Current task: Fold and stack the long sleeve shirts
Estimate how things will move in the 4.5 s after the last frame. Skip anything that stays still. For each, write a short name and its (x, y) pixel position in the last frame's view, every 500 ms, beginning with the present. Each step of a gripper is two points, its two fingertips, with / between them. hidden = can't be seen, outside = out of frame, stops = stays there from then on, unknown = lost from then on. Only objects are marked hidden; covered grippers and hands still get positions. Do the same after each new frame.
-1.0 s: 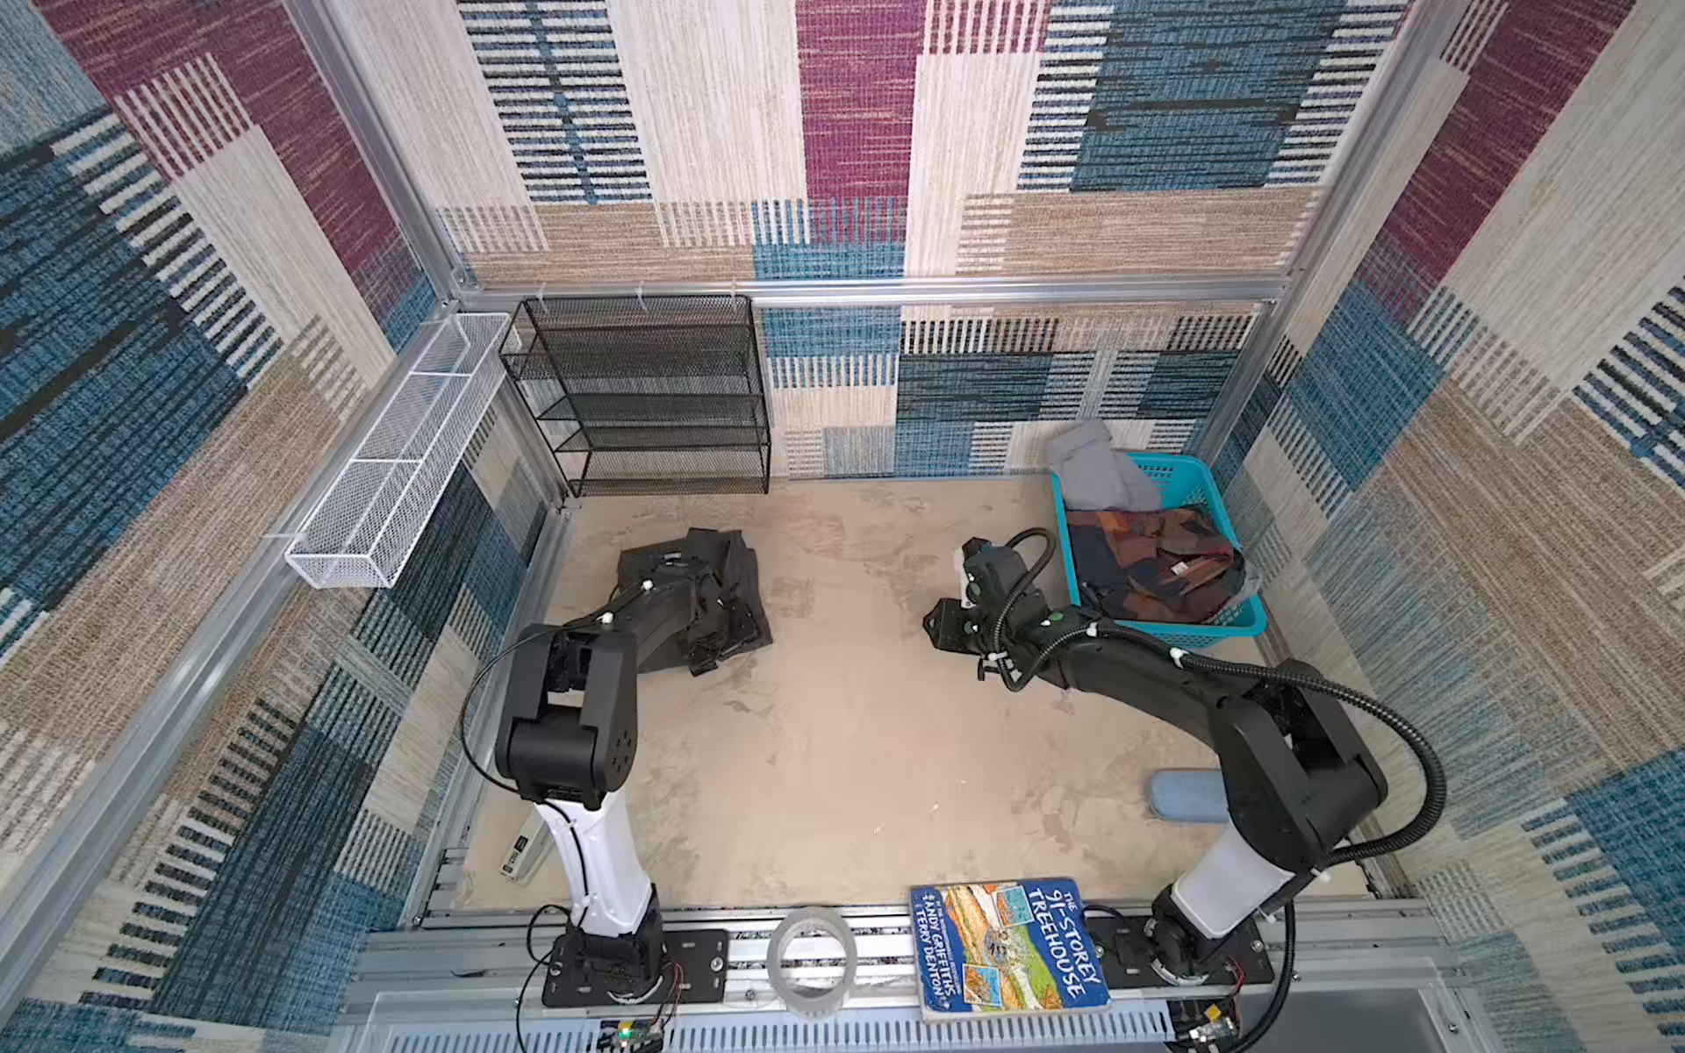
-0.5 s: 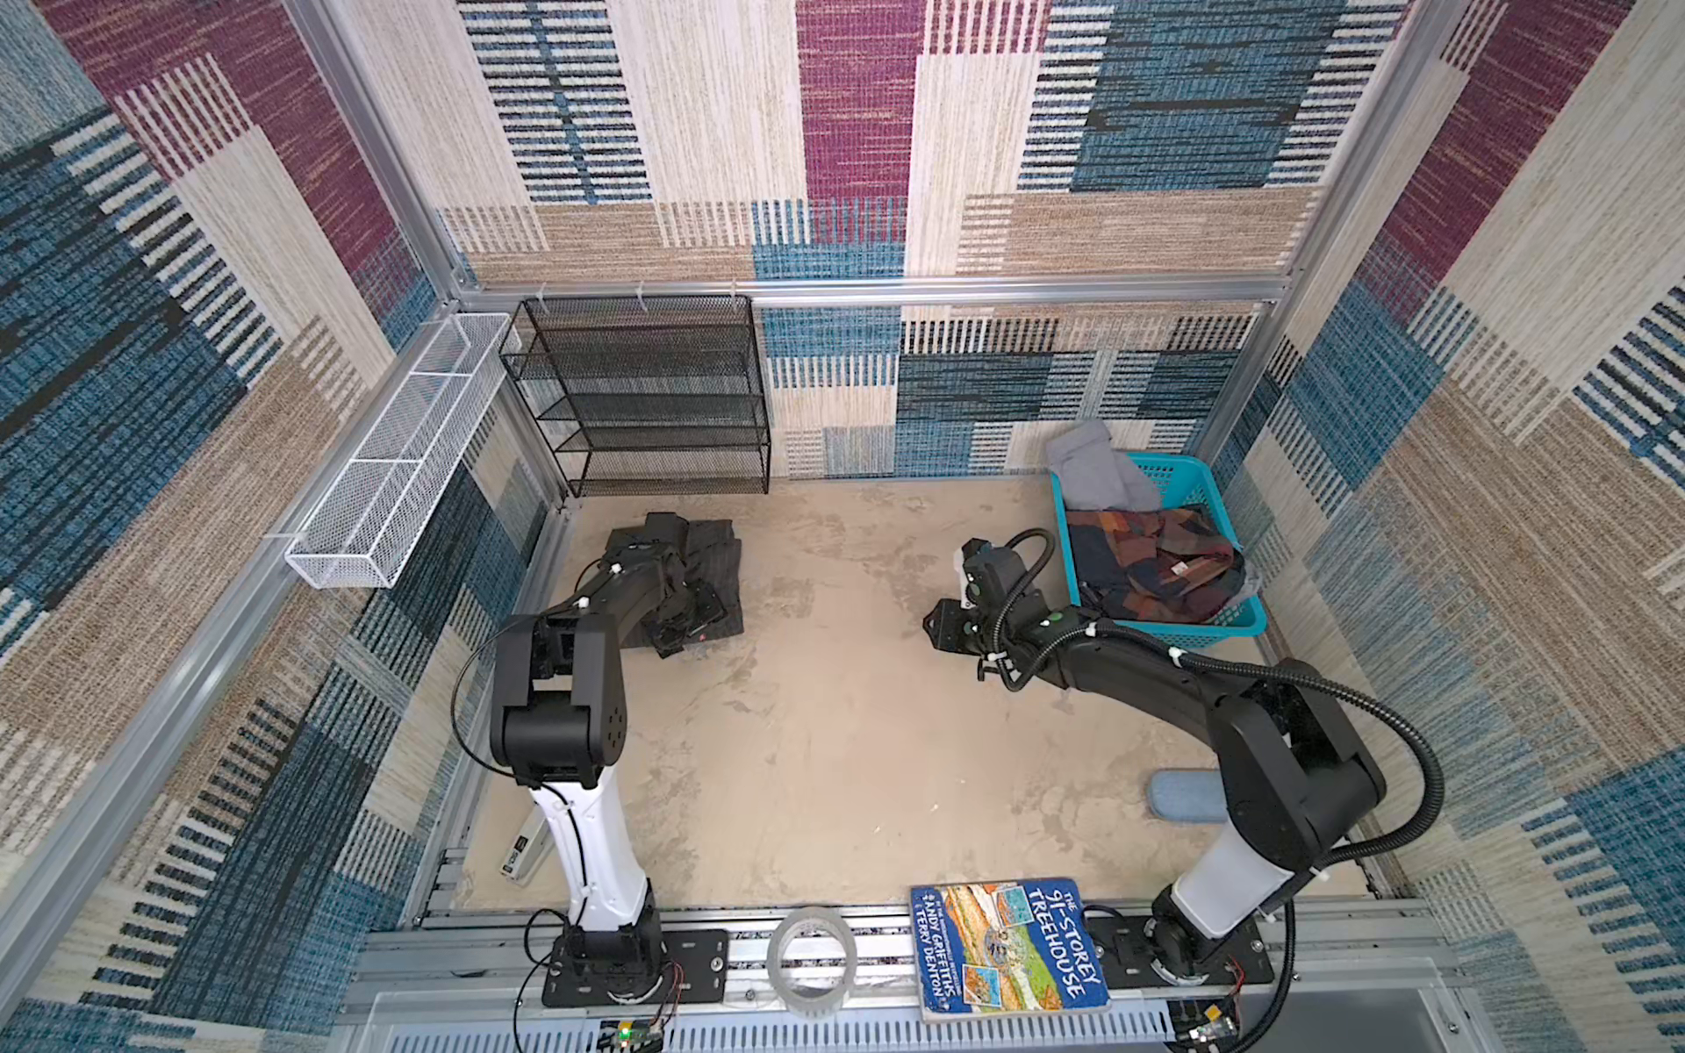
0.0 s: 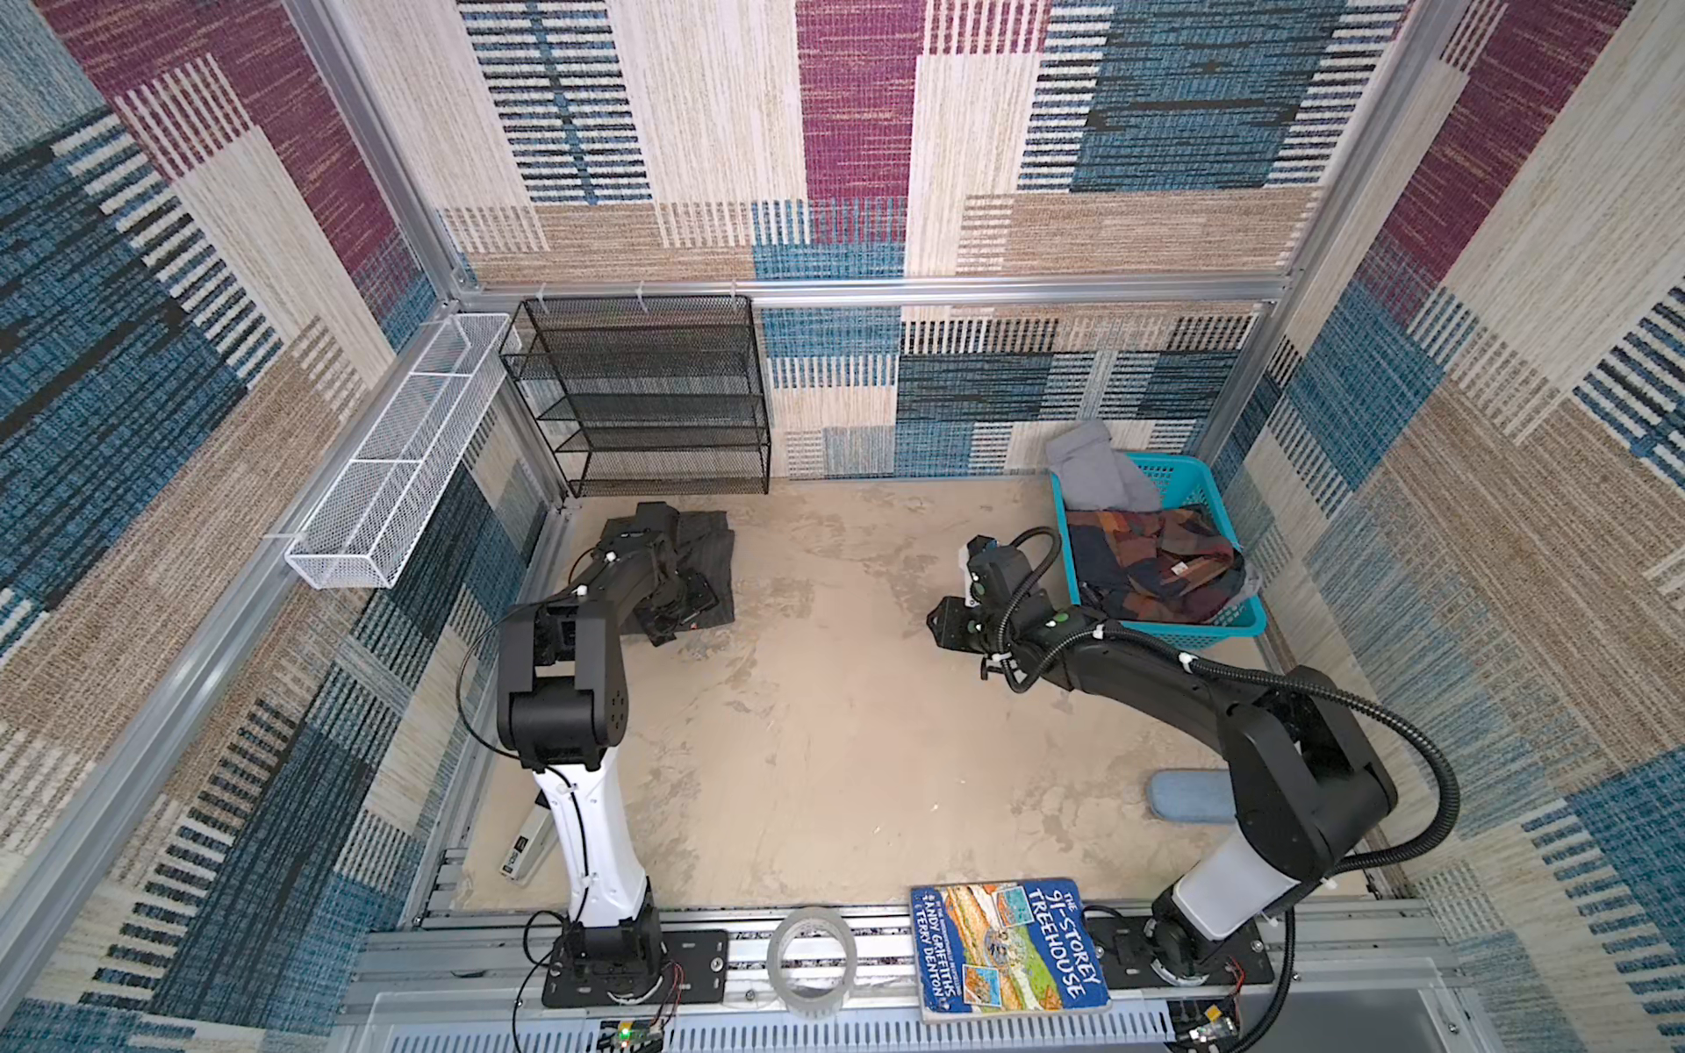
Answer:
robot's left gripper: (676, 634)/(711, 612) (652, 629)/(707, 594) (597, 657)/(663, 623) (581, 679)/(649, 649) (607, 668)/(672, 651) (624, 637)/(688, 628) stops
robot's right gripper: (929, 618)/(946, 621) (961, 611)/(988, 616) (1034, 614)/(1100, 623) (1095, 640)/(1170, 653) (1111, 653)/(1187, 667) (1101, 647)/(1175, 657) (1074, 618)/(1144, 621) (1095, 615)/(1164, 619) stops

